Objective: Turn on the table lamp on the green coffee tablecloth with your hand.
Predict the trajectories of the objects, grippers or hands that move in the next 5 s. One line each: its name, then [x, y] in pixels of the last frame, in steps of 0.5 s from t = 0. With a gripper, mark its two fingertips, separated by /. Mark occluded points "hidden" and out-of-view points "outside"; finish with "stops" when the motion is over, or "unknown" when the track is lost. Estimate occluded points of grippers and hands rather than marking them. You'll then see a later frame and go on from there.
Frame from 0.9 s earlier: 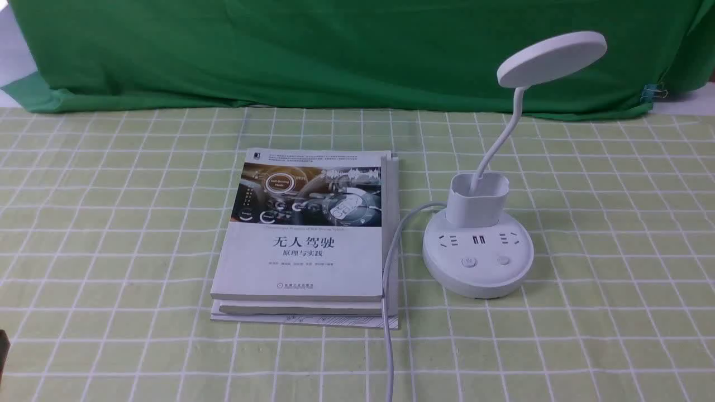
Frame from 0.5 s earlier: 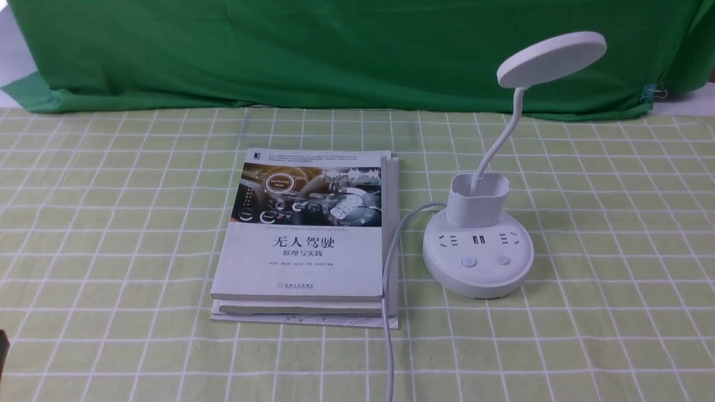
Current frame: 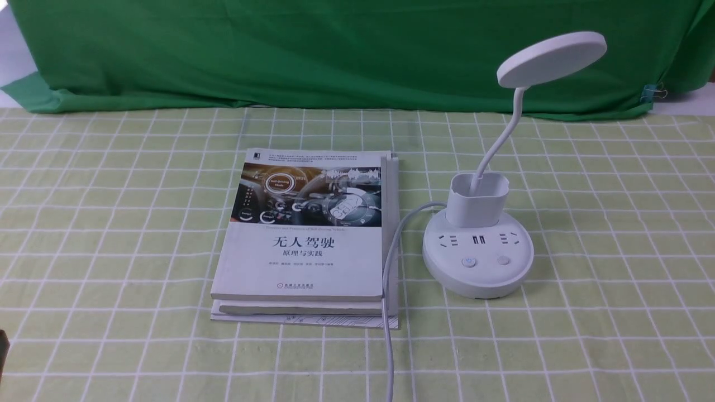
robot's right gripper: outside outside outside outside [540, 262]/[542, 262] [506, 246]/[508, 246] [505, 251]/[507, 250] [503, 254]/[505, 254] [504, 254]/[506, 253] [530, 263]/[532, 262] [607, 314]/[610, 312]

